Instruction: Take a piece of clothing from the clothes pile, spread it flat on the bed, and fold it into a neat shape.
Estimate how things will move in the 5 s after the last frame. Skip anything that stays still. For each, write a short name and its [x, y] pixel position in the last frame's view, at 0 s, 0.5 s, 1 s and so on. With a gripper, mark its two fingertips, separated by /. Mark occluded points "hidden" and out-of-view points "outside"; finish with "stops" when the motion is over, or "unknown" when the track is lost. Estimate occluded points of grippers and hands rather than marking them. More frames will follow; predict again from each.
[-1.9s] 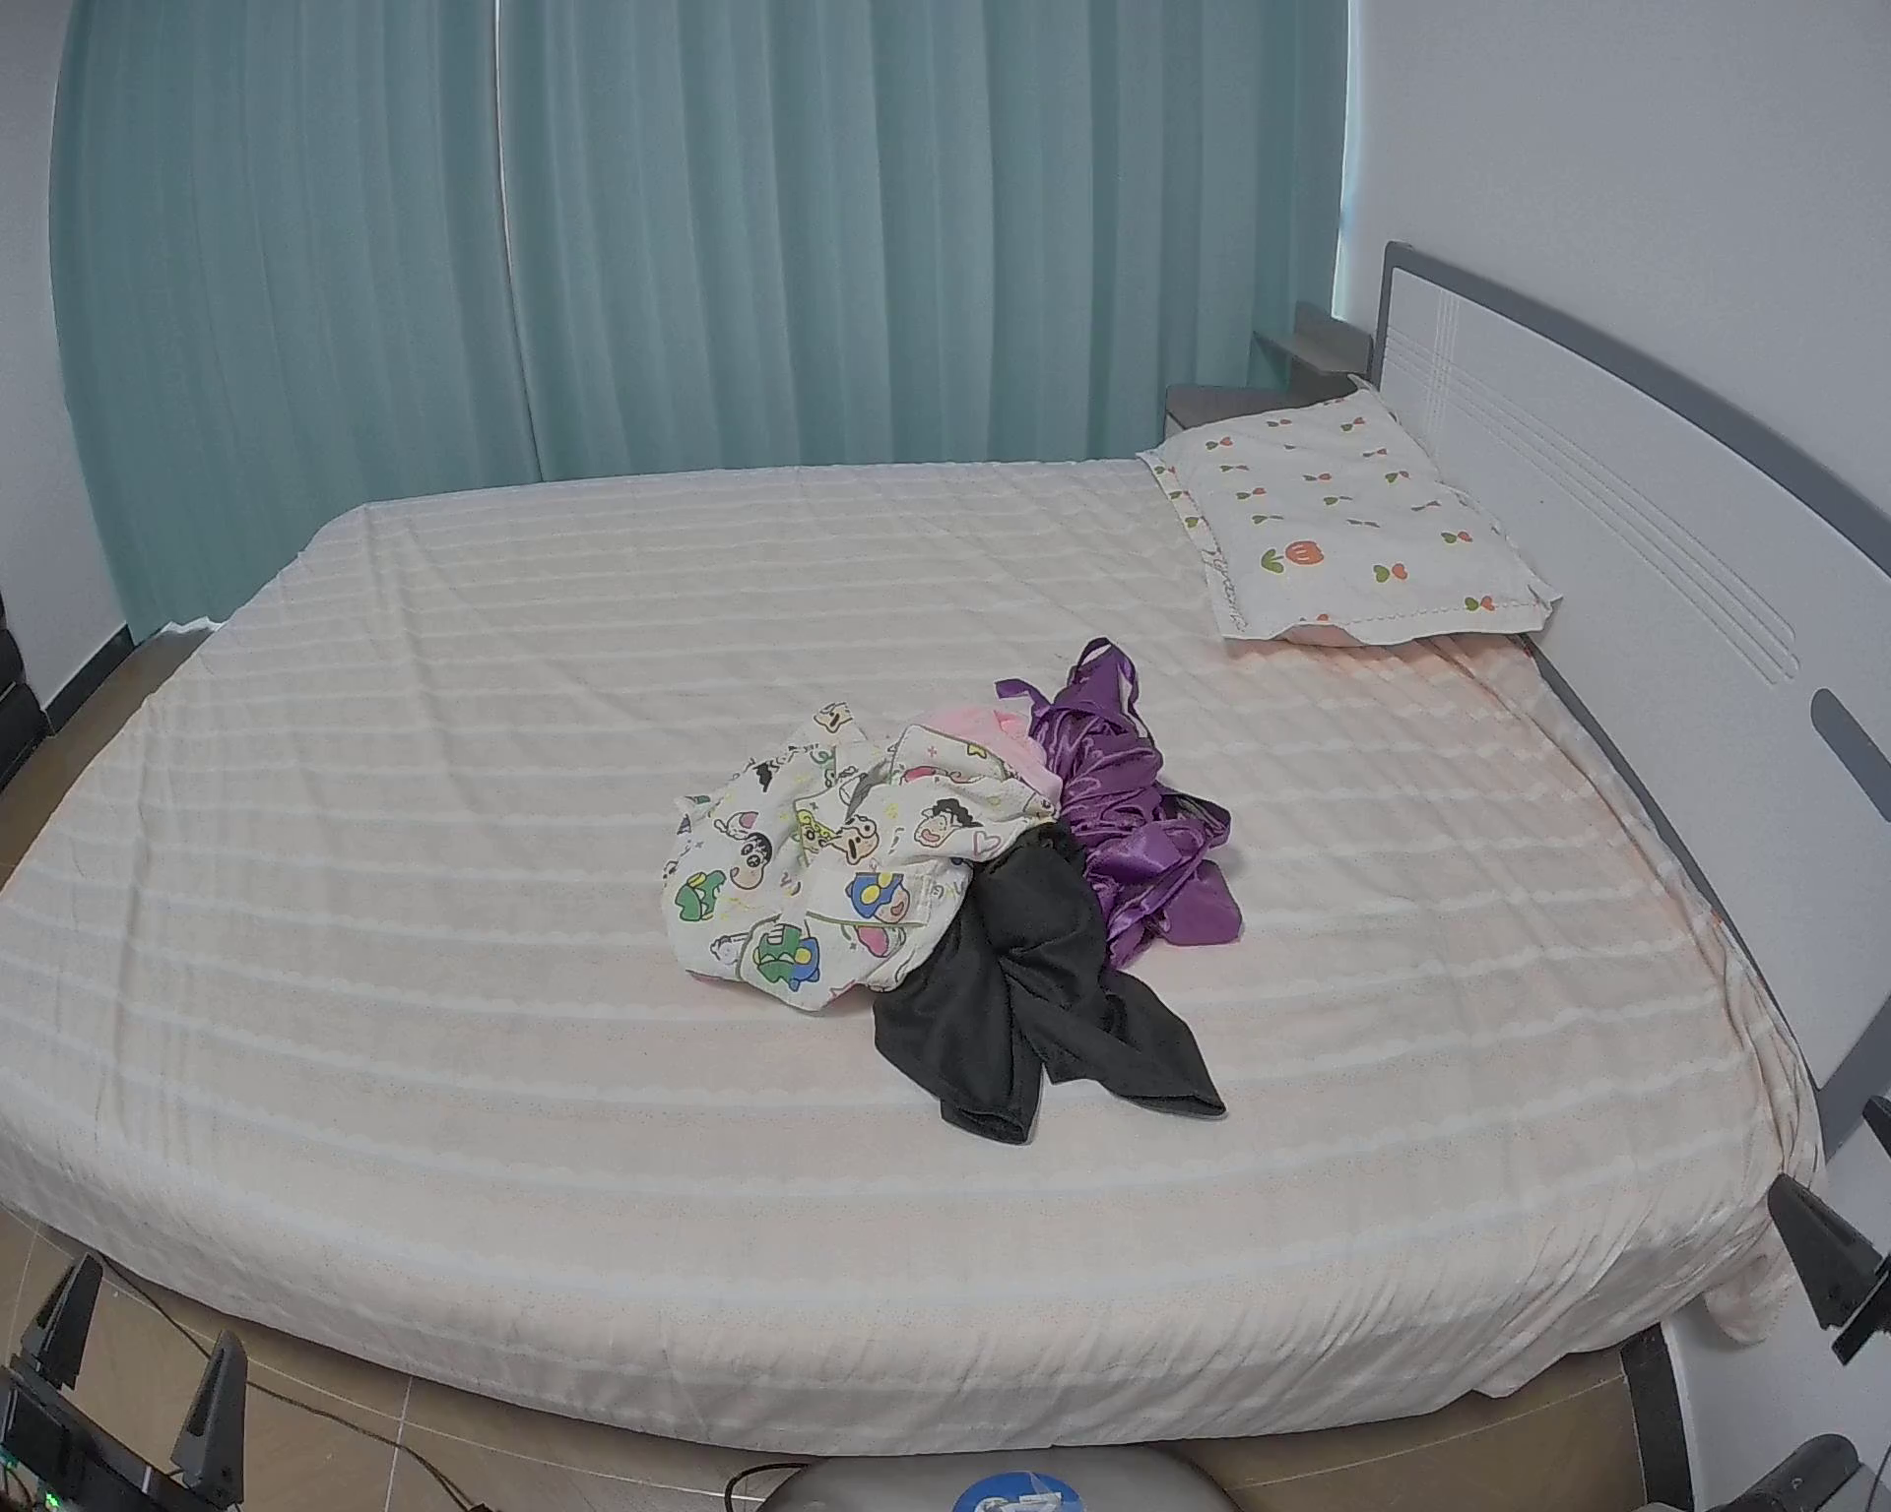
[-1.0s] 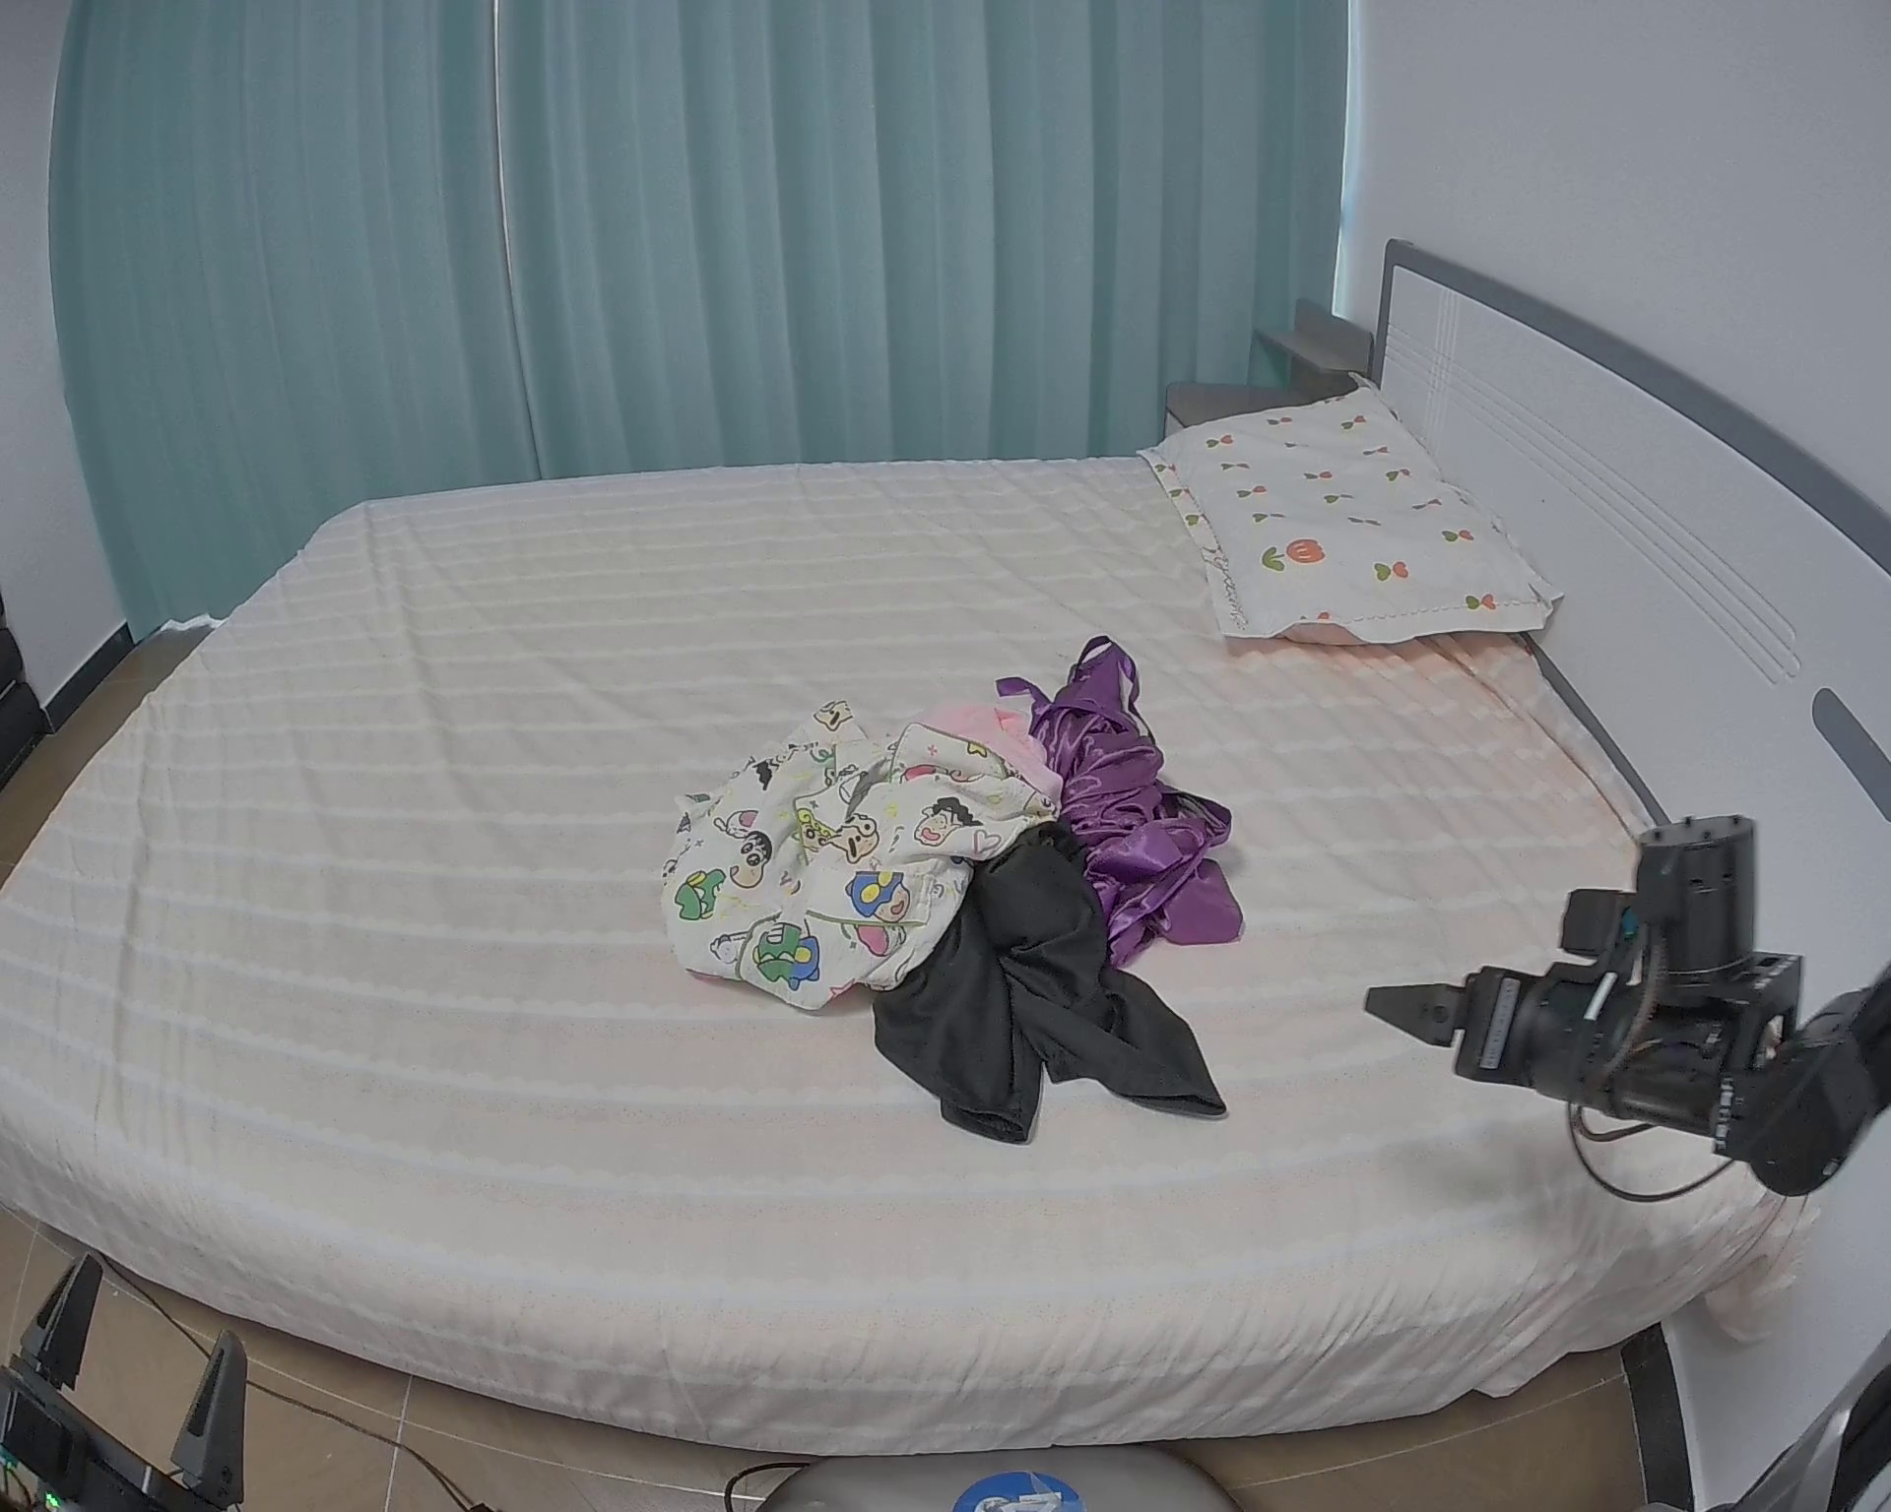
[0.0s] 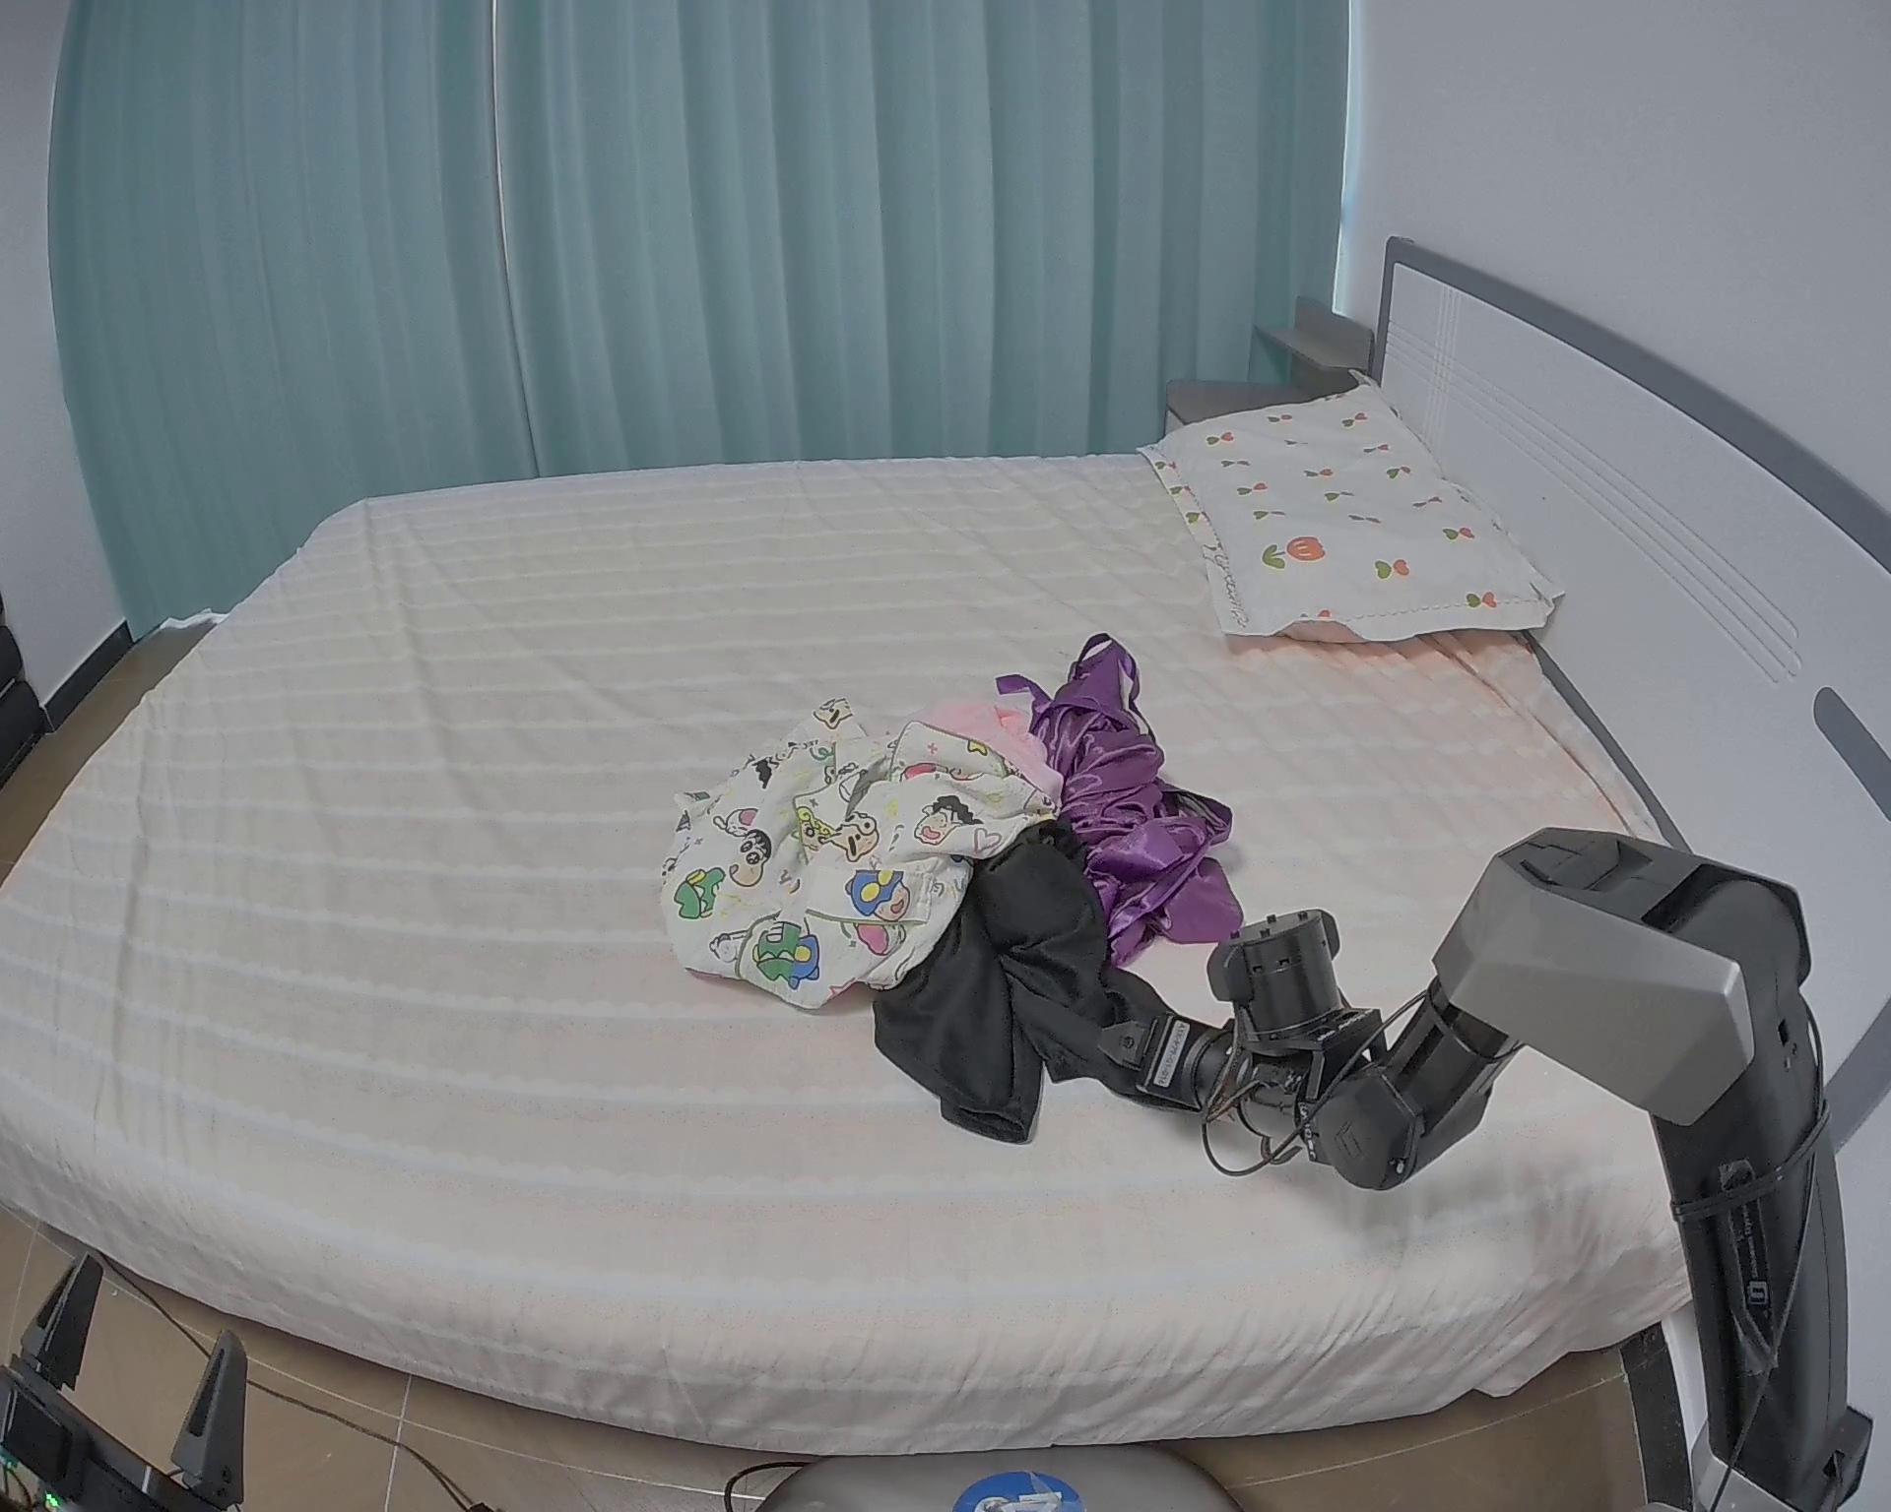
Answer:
robot's left gripper: [95, 1261]/[230, 1335] [95, 1261]/[231, 1336] [49, 1222]/[173, 1297] [117, 1119]/[243, 1186] [370, 1126]/[507, 1139] [690, 1081]/[832, 1043] [898, 1097]/[1026, 1053] [920, 1102]/[1044, 1062] [951, 1081]/[958, 1078] [880, 956]/[887, 950] [716, 634]/[722, 624]
robot's right gripper: [1108, 1029]/[1219, 1067] [1126, 1051]/[1172, 1066] [1156, 1035]/[1162, 1038] [1160, 1024]/[1166, 1027] [1160, 1021]/[1166, 1024] [1160, 1021]/[1166, 1025] [1153, 1018]/[1160, 1021] [1148, 1023]/[1155, 1026] [1148, 1022]/[1154, 1025] [1131, 926]/[1138, 930] [1279, 548]/[1284, 555]

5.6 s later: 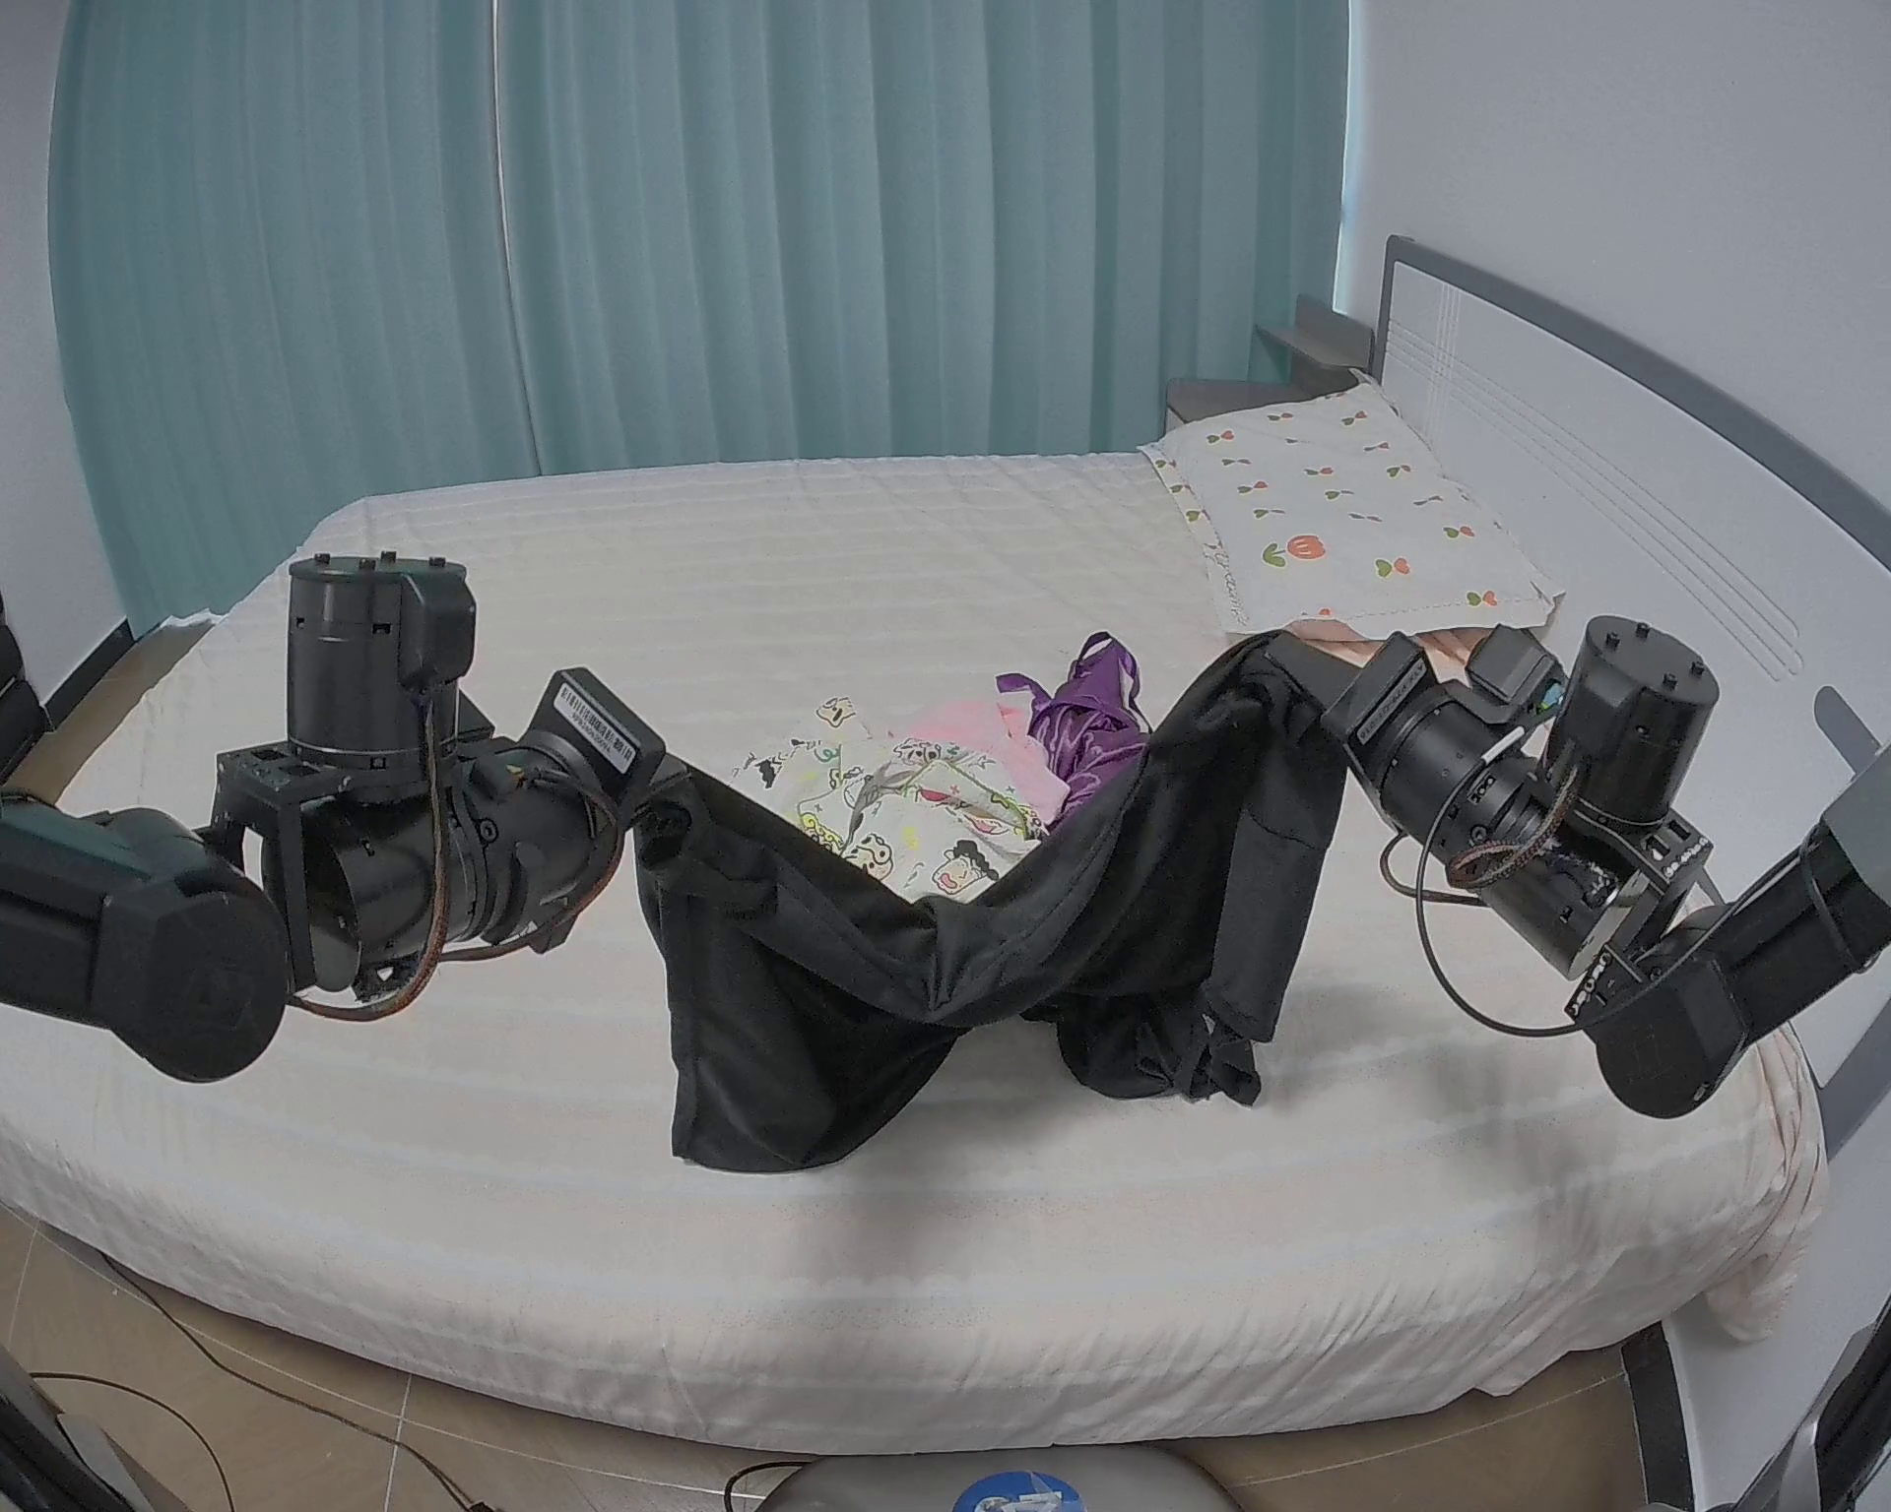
black T-shirt: [1002, 933] [989, 935] [978, 938] [978, 948] [998, 961] [1012, 972] [1007, 974] [1007, 977] [1003, 967] [996, 939] [1008, 830]
white cartoon-print garment: [845, 847] [845, 836] [861, 826] [942, 824] [1046, 826] [1147, 828] [1240, 831] [1335, 833] [1367, 823] [1365, 806] [1359, 768]
robot's left gripper: [680, 795]/[686, 785] [674, 867]/[680, 857] [629, 847]/[634, 836] [610, 819]/[614, 809] [601, 807]/[605, 797] [589, 796]/[593, 785] [582, 787]/[586, 776] [582, 786]/[586, 776] [587, 793]/[590, 782] [578, 767]/[582, 756] [519, 615]/[522, 602]
robot's right gripper: [1282, 650]/[1286, 656] [1255, 696]/[1259, 702] [1246, 689]/[1251, 695] [1236, 690]/[1241, 696] [1237, 681]/[1242, 687] [1240, 669]/[1245, 675] [1227, 674]/[1232, 680] [1226, 676]/[1231, 682] [1209, 709]/[1214, 715] [1211, 634]/[1215, 641] [1384, 322]/[1387, 333]

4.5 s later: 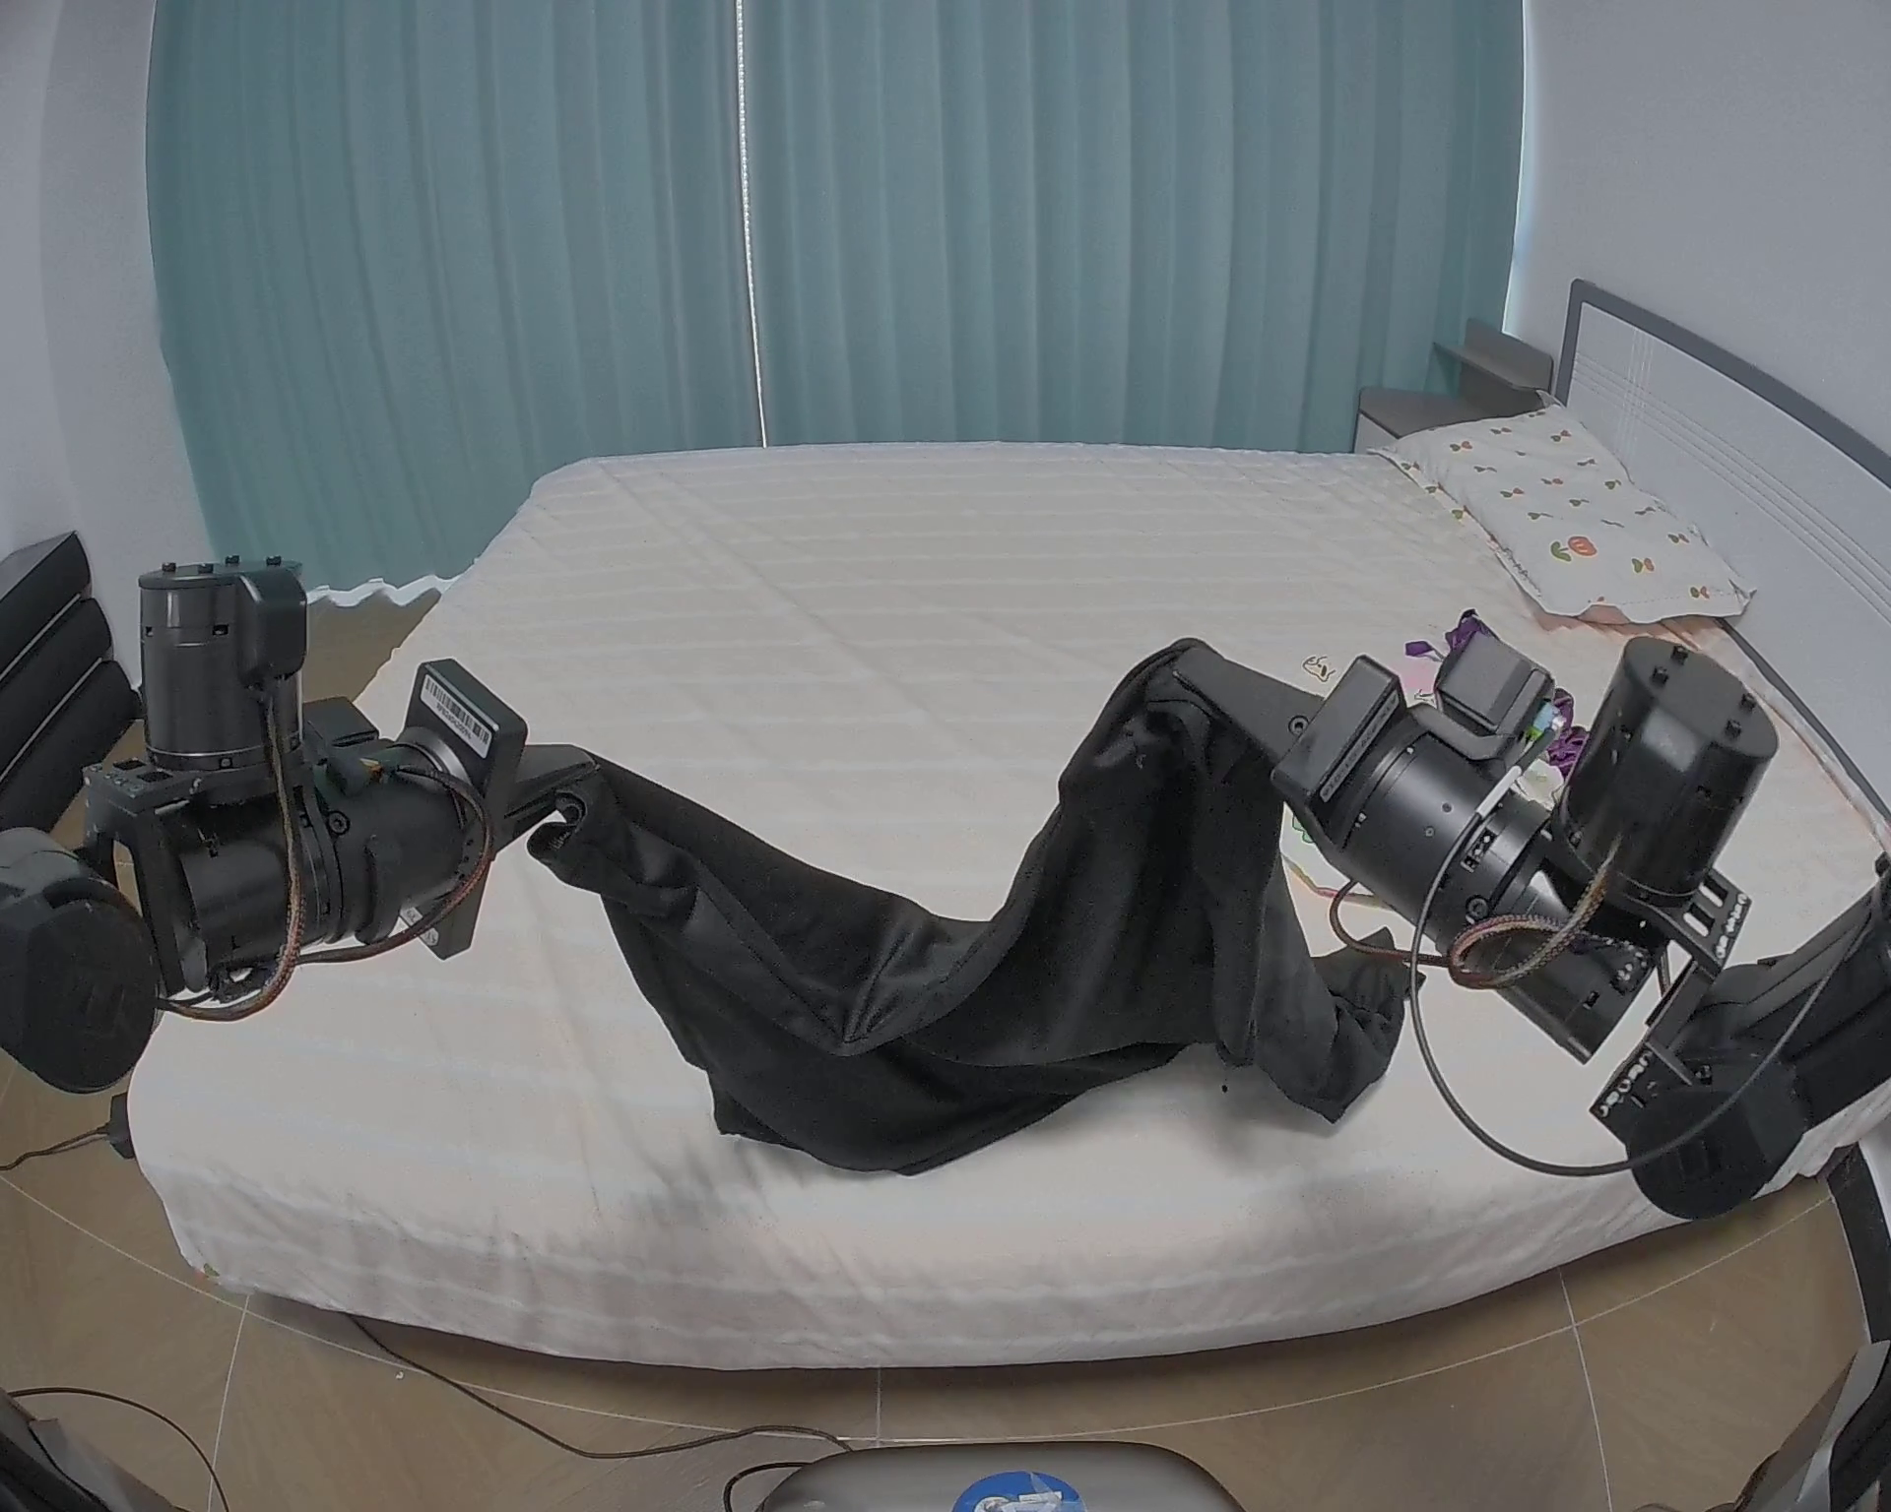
black T-shirt: [996, 939] [1008, 830] [1081, 697] [1032, 815] [1020, 917] [1020, 982] [1021, 1023] [1022, 1064] [1022, 1081] stops
white cartoon-print garment: [1365, 806] [1359, 768] [1356, 762] [1373, 782] [1401, 823] [1413, 842] [1414, 842] [1415, 842] [1417, 840] [1443, 825] [1460, 822]
robot's left gripper: [578, 767]/[582, 756] [519, 615]/[522, 602] [486, 519]/[488, 506] [577, 608]/[580, 598] [614, 710]/[617, 701] [608, 824]/[638, 740] [570, 908]/[619, 783] [583, 1002]/[619, 857] [581, 1014]/[611, 864] [583, 1022]/[614, 874] [585, 1030]/[616, 883]
robot's right gripper: [1211, 634]/[1215, 641] [1384, 322]/[1387, 333] [1465, 112]/[1467, 123] [1353, 363]/[1357, 370] [1290, 494]/[1294, 501] [1225, 611]/[1272, 665] [1287, 728]/[1363, 808] [1382, 861]/[1443, 953] [1415, 888]/[1449, 947] [1557, 801]/[1560, 808] [1626, 799]/[1641, 837]

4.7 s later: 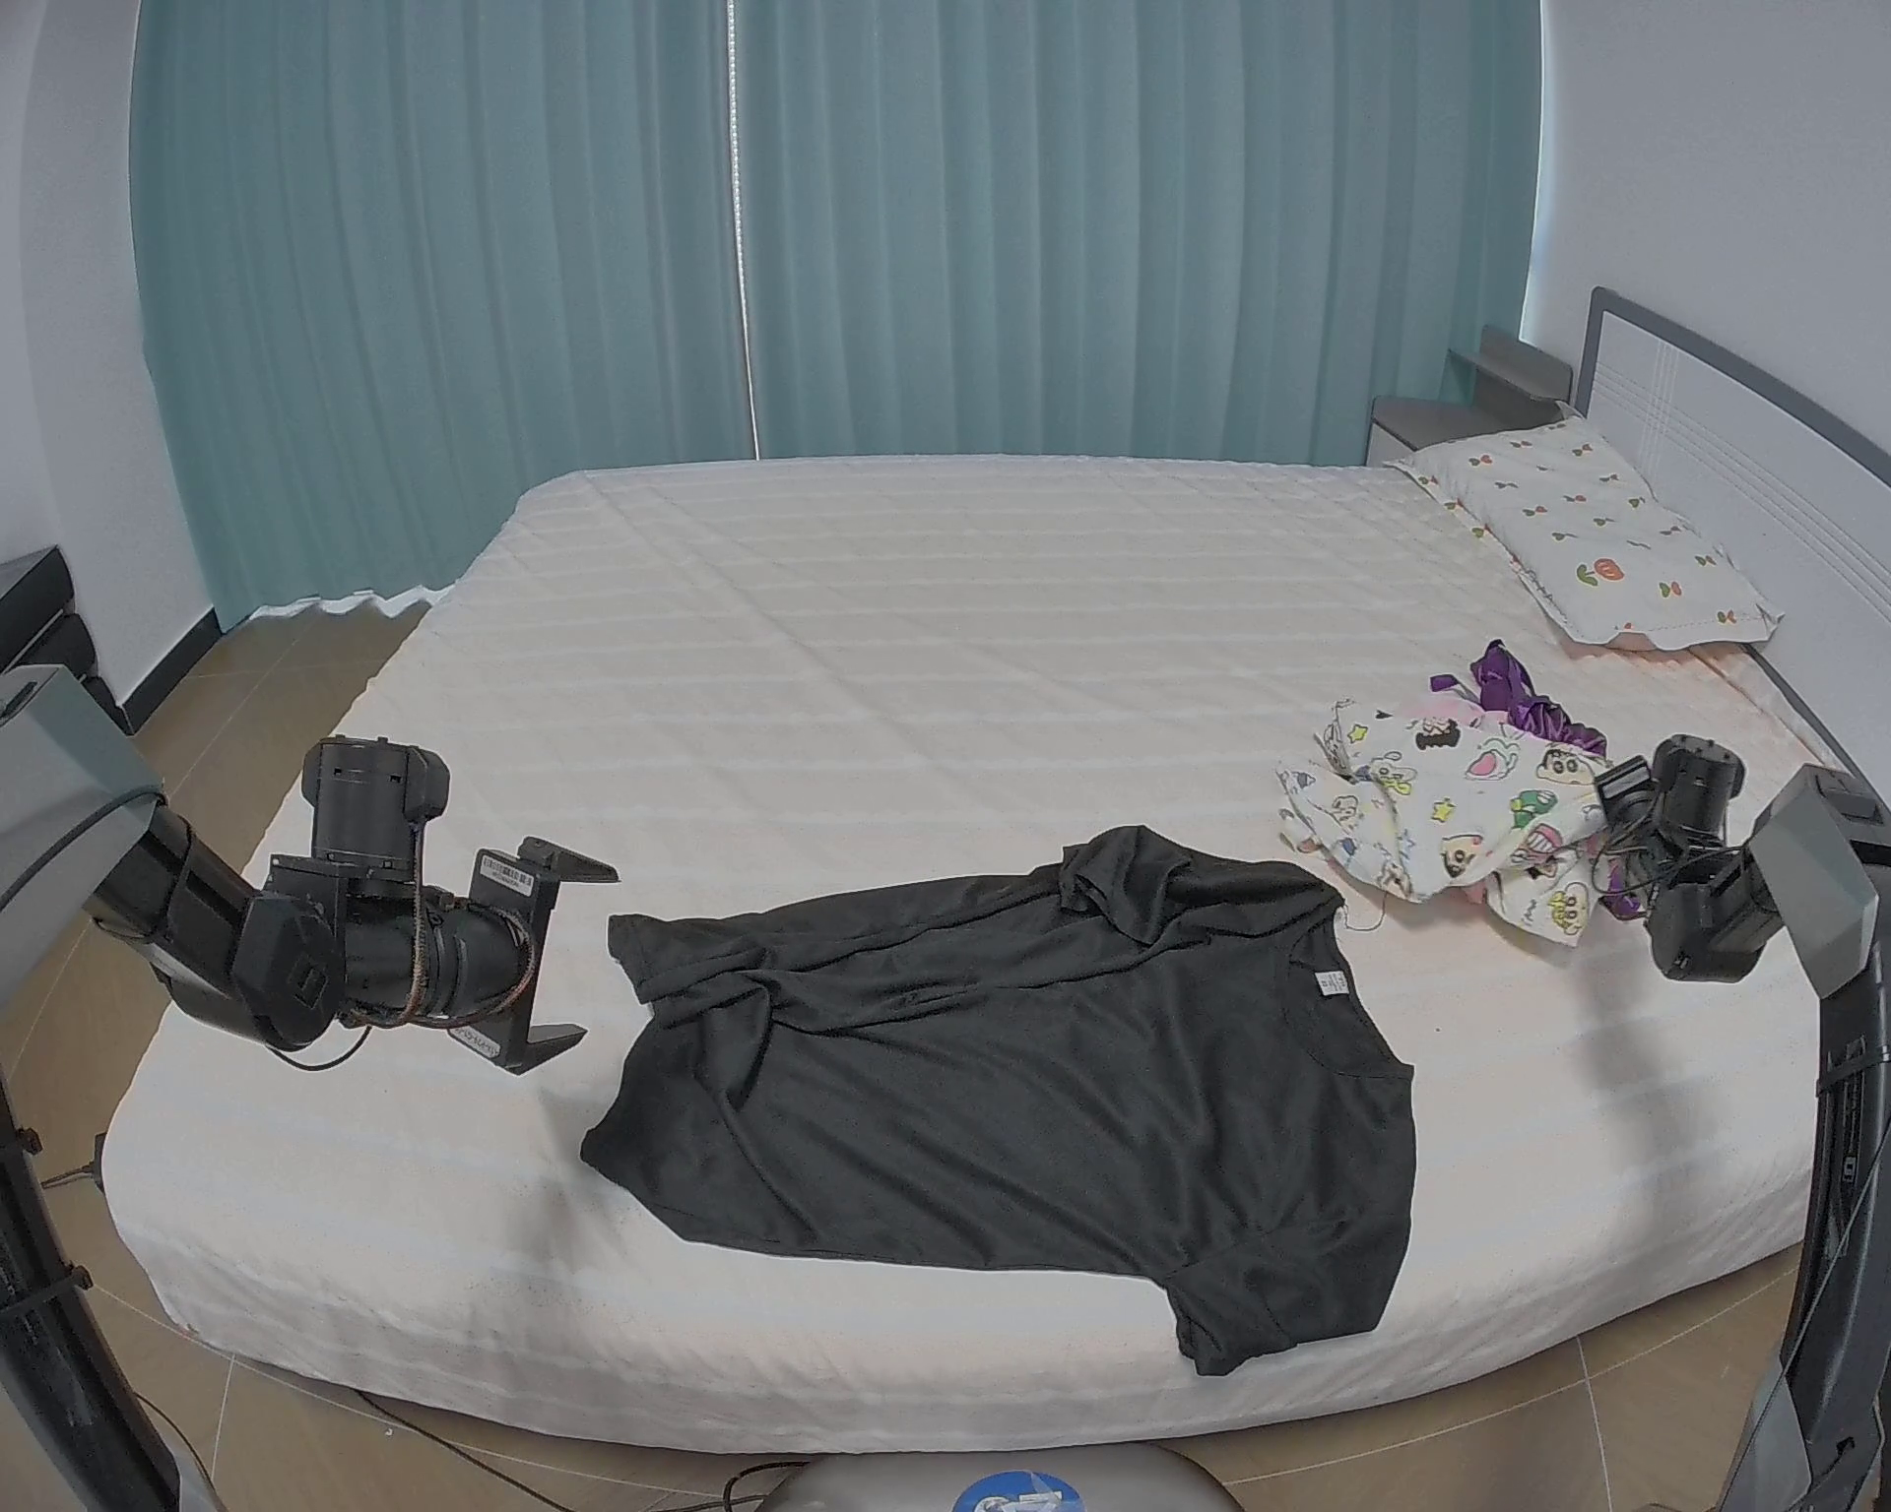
black T-shirt: [1022, 1081] [1022, 1081] [1022, 1081] [1023, 1078] [1024, 1063] [1025, 1048] [1025, 1043] [1023, 1043] [1018, 1046] stops
robot's left gripper: [584, 1027]/[615, 879] [585, 1032]/[617, 885] [577, 1046]/[612, 899] [568, 1120]/[620, 984] [590, 1112]/[661, 1000] [598, 1129]/[682, 1033] [623, 1114]/[653, 1089] [603, 1099]/[609, 1095] [540, 1150]/[547, 1147] [527, 1181]/[534, 1178] [527, 1175]/[534, 1173]
robot's right gripper: [1632, 783]/[1634, 790] [1586, 823]/[1634, 901] [1499, 838]/[1570, 909] [1408, 947]/[1478, 1032] [1387, 989]/[1458, 1071] [1386, 1001]/[1457, 1082] [1381, 1007]/[1452, 1085] [1379, 1009]/[1451, 1087] [1377, 1033]/[1454, 1104] [1339, 1084]/[1422, 1142] [1319, 1088]/[1403, 1144]

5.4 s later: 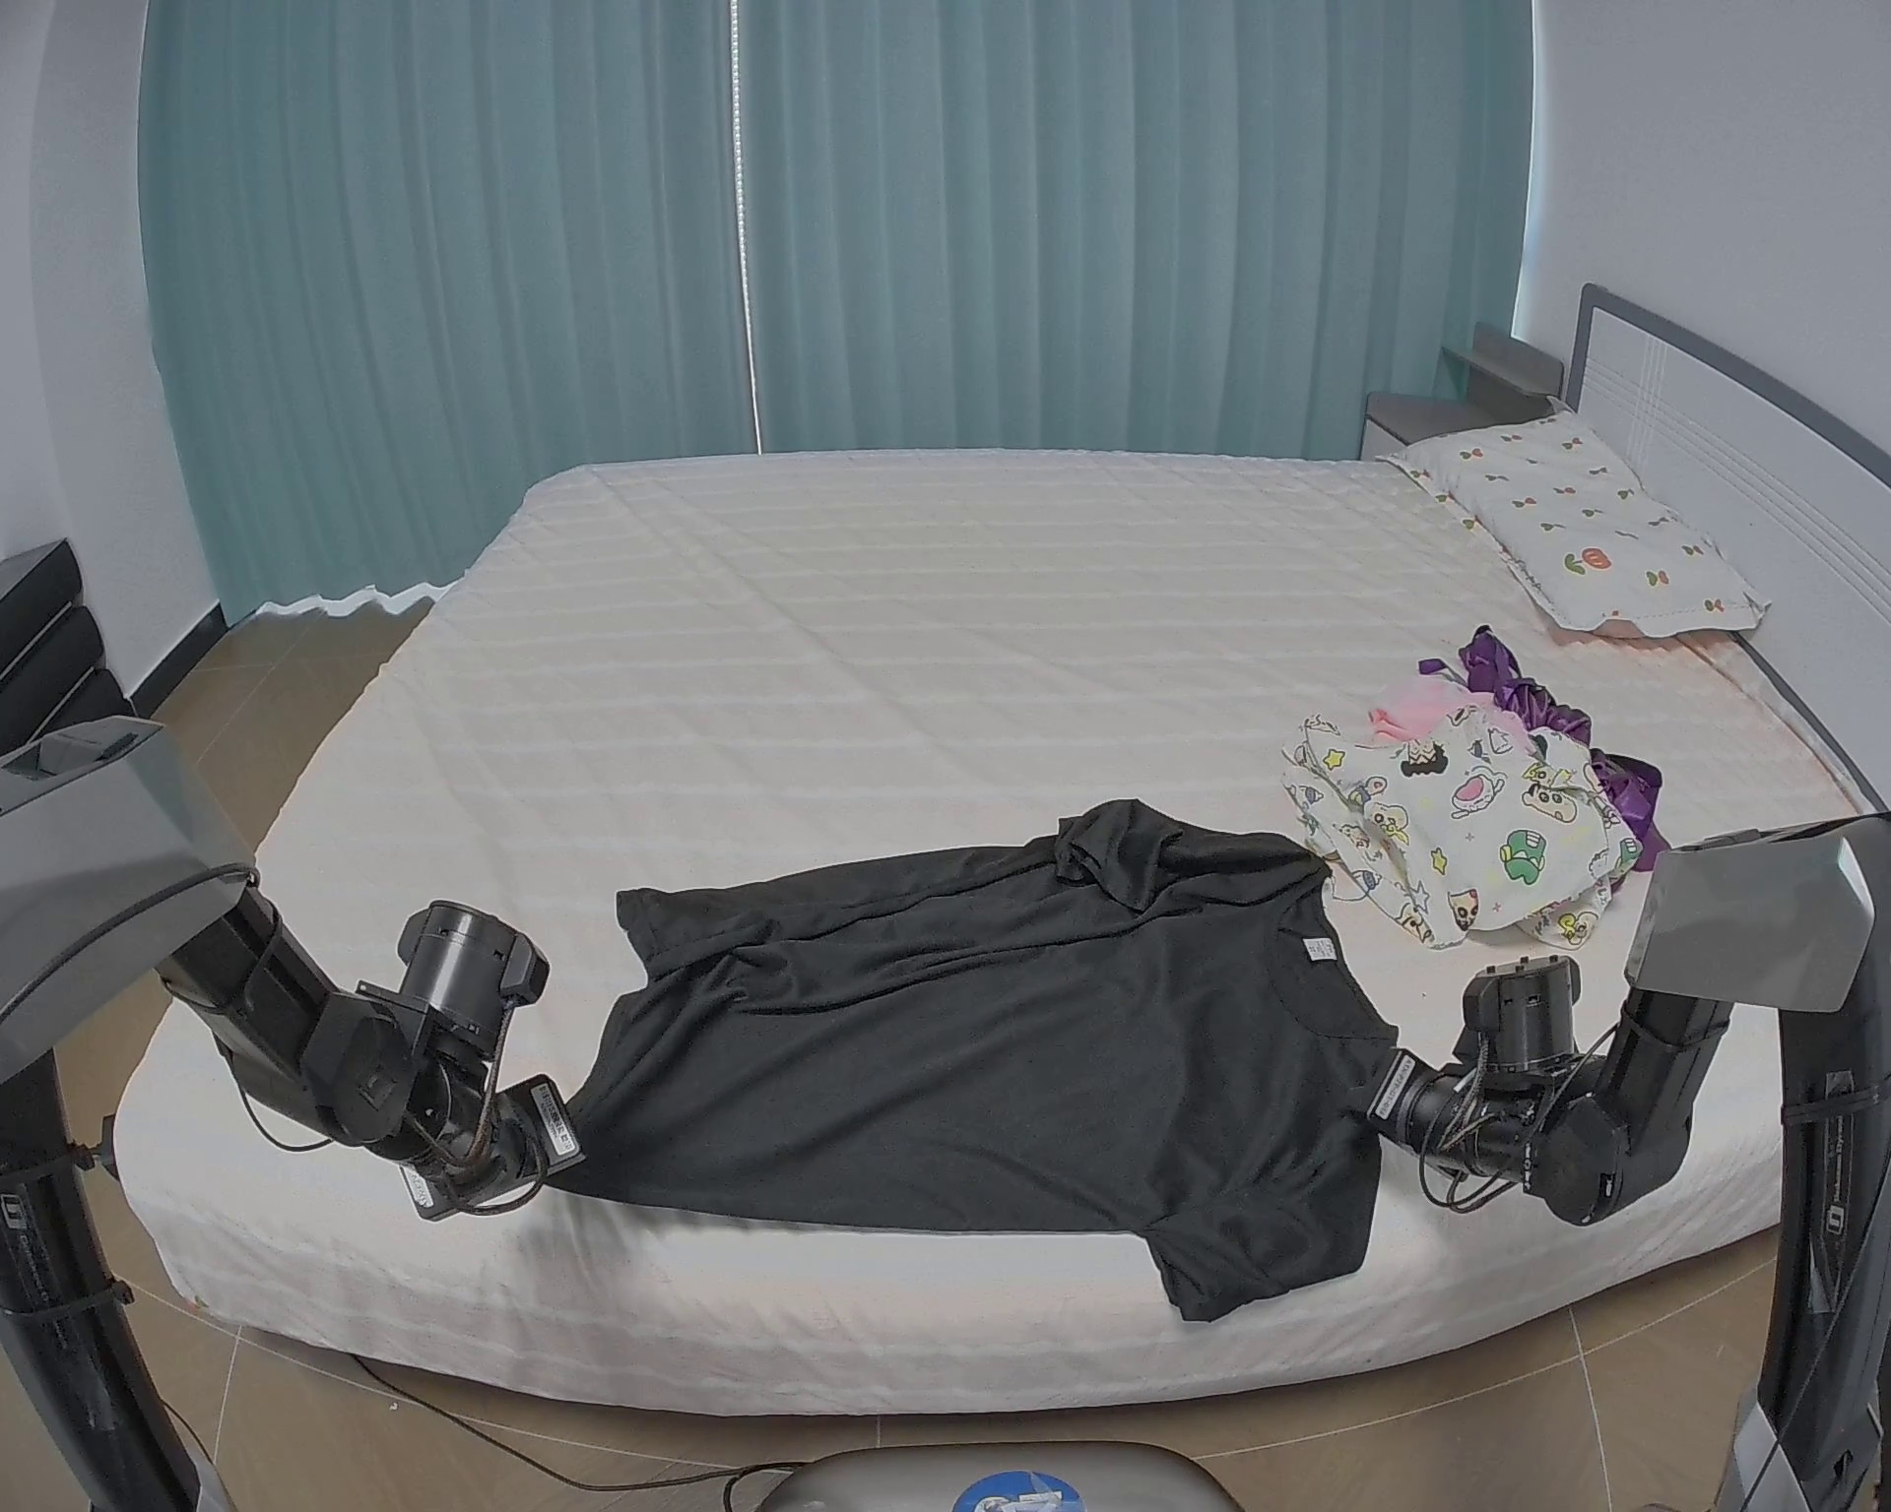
black T-shirt: [1004, 1051] [1008, 1016] [990, 995] [992, 996] [999, 998] [1000, 1004] [1008, 1030] [1013, 1058] [1016, 1081] stops
robot's left gripper: [531, 1168]/[538, 1164] [538, 1086]/[544, 1082] [550, 1055]/[554, 1050] [552, 1080]/[556, 1075] [554, 1085]/[558, 1080] [556, 1088]/[560, 1082] [533, 1155]/[539, 1151] [526, 1264]/[533, 1262] [483, 1282]/[600, 1251] [496, 1208]/[610, 1149] [500, 1190]/[610, 1125]
robot's right gripper: [1360, 1081]/[1367, 1086] [1376, 982]/[1380, 986] [1306, 899]/[1325, 915] [1290, 954]/[1370, 1017] [1240, 1068]/[1332, 1120] [1313, 1124]/[1318, 1127] [1421, 1190]/[1426, 1192] [1453, 1244]/[1458, 1245] [1395, 1227]/[1487, 1249] [1365, 1077]/[1456, 1126] [1359, 1085]/[1446, 1139]

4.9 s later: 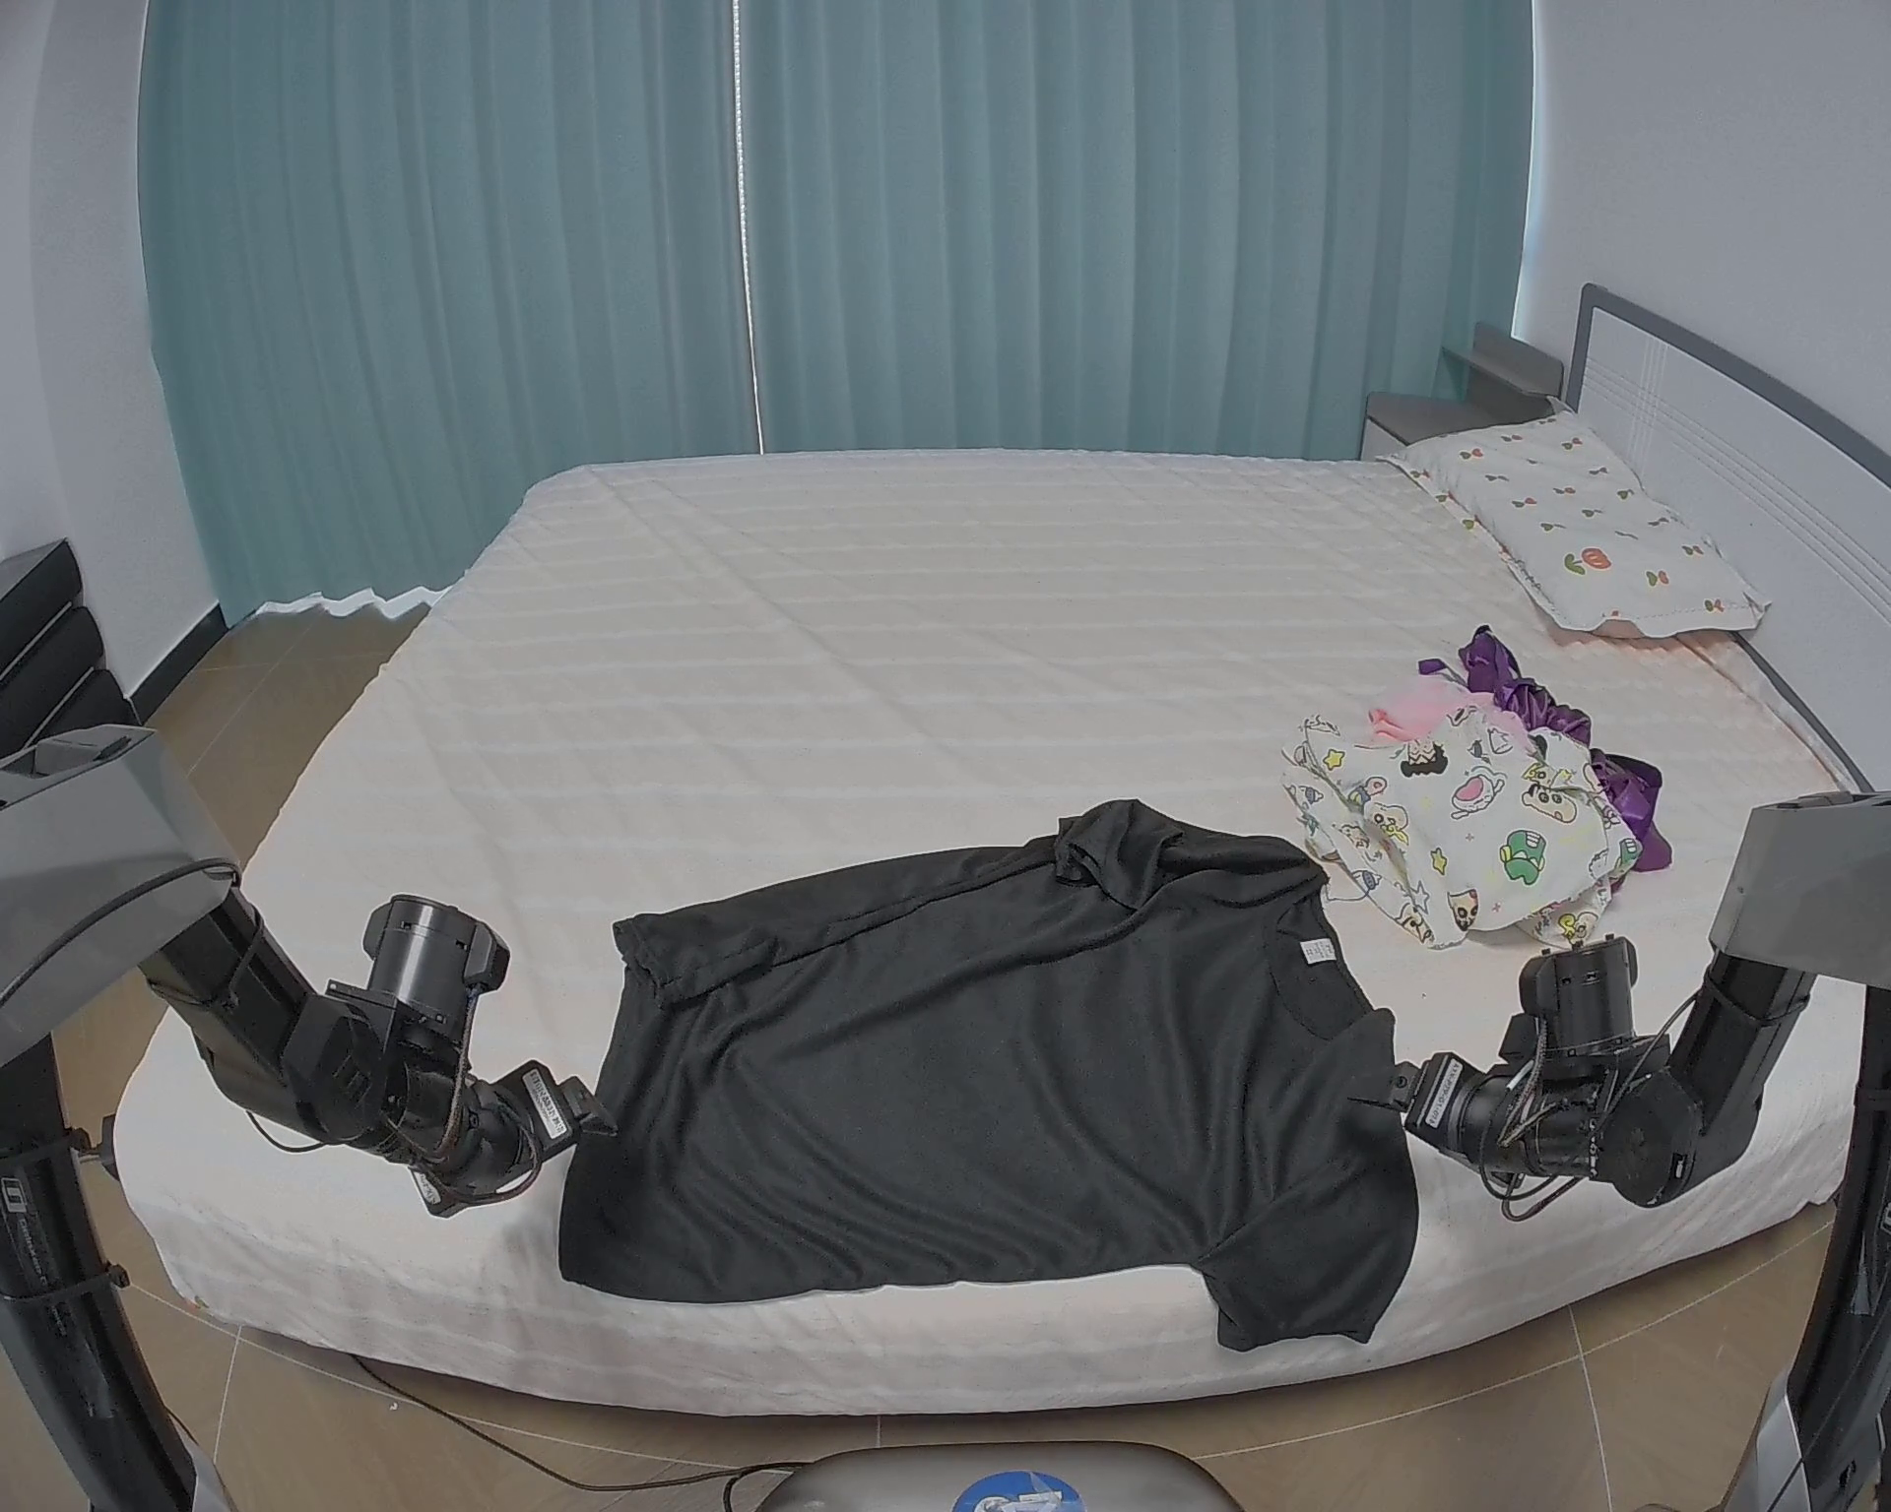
black T-shirt: [1016, 1081] [1046, 1084] [1061, 1096] [1058, 1151] stops
white cartoon-print garment: [1460, 824] [1480, 824] [1495, 833] [1514, 870] stops
robot's left gripper: [499, 1190]/[610, 1126] [502, 1192]/[611, 1128] [511, 1178]/[615, 1103] [518, 1180]/[622, 1106] [570, 1190]/[658, 1092] [585, 1170]/[659, 1060] stops
robot's right gripper: [1357, 1084]/[1445, 1138] [1357, 1085]/[1443, 1143] [1359, 1082]/[1445, 1140] [1368, 992]/[1440, 1072] [1280, 887]/[1357, 972] [1174, 864]/[1260, 940] [1149, 865]/[1235, 938] [1206, 879]/[1210, 882] [1265, 734]/[1272, 743] [1271, 704]/[1339, 783] [1314, 766]/[1383, 839]

